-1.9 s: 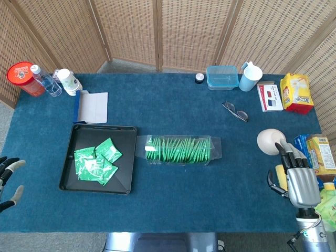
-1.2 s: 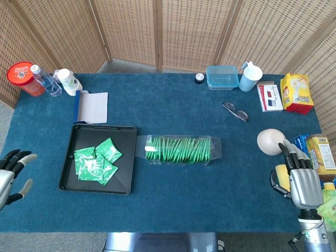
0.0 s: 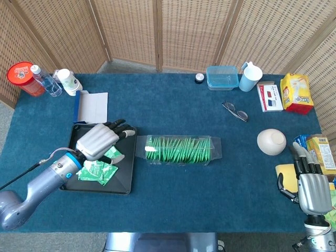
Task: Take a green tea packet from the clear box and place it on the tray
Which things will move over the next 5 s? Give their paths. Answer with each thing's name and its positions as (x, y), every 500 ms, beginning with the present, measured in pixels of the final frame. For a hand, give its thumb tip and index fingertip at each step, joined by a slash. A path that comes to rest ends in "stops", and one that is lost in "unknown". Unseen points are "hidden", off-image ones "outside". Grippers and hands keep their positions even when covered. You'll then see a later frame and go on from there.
clear plastic box with hinged lid: (178, 149) (178, 149) (178, 149) (178, 149) (179, 147) (180, 145) (180, 143) (180, 141) stops
left robot hand: (123, 156)/(134, 132) (143, 159)/(153, 137) (157, 153)/(165, 136) (157, 140)/(162, 132) (158, 133)/(161, 128) (161, 131)/(162, 125) (158, 128)/(160, 121) (154, 121)/(160, 109) (148, 122)/(154, 102) (136, 133)/(147, 116) (140, 145)/(152, 132)
right robot hand: (281, 174)/(292, 148) (281, 174)/(292, 148) (285, 175)/(296, 149) (284, 175)/(295, 149) (284, 175)/(294, 149) (285, 175)/(295, 150) (286, 176)/(296, 150) (285, 176)/(296, 150) (288, 177)/(299, 151) stops

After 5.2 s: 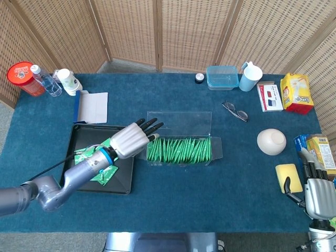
green tea packet: (169, 150) (169, 150) (169, 150) (169, 150) (169, 150) (169, 150) (169, 151) (169, 149) (168, 143) (154, 132) (123, 138)
left robot hand: (146, 147)/(158, 136) (159, 150)/(169, 142) (165, 149)/(174, 142) (168, 148)/(176, 141) (170, 147)/(177, 141) (165, 148)/(174, 140) (168, 148)/(174, 142) (168, 144)/(173, 139) (167, 136)/(171, 131) (149, 126)/(152, 120) (119, 133)/(121, 127)
right robot hand: (288, 177)/(300, 152) (292, 179)/(303, 154) (295, 180)/(307, 154) (295, 180)/(307, 154) (296, 180)/(307, 154) (295, 180)/(307, 154) (297, 180)/(309, 155) (297, 180)/(309, 154) (295, 178)/(307, 153) (291, 176)/(303, 151) (285, 174)/(297, 149)

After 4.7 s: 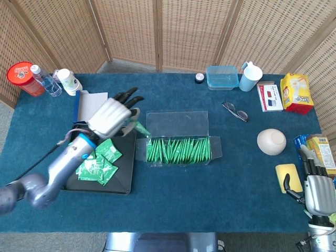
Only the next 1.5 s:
green tea packet: (140, 128) (113, 144) (103, 156) (103, 160)
left robot hand: (134, 123)/(136, 117) (108, 139)/(111, 133) (97, 147)/(103, 135) (66, 157)/(71, 138)
right robot hand: (288, 174)/(300, 150) (284, 174)/(295, 148) (284, 172)/(295, 146) (276, 170)/(284, 144)

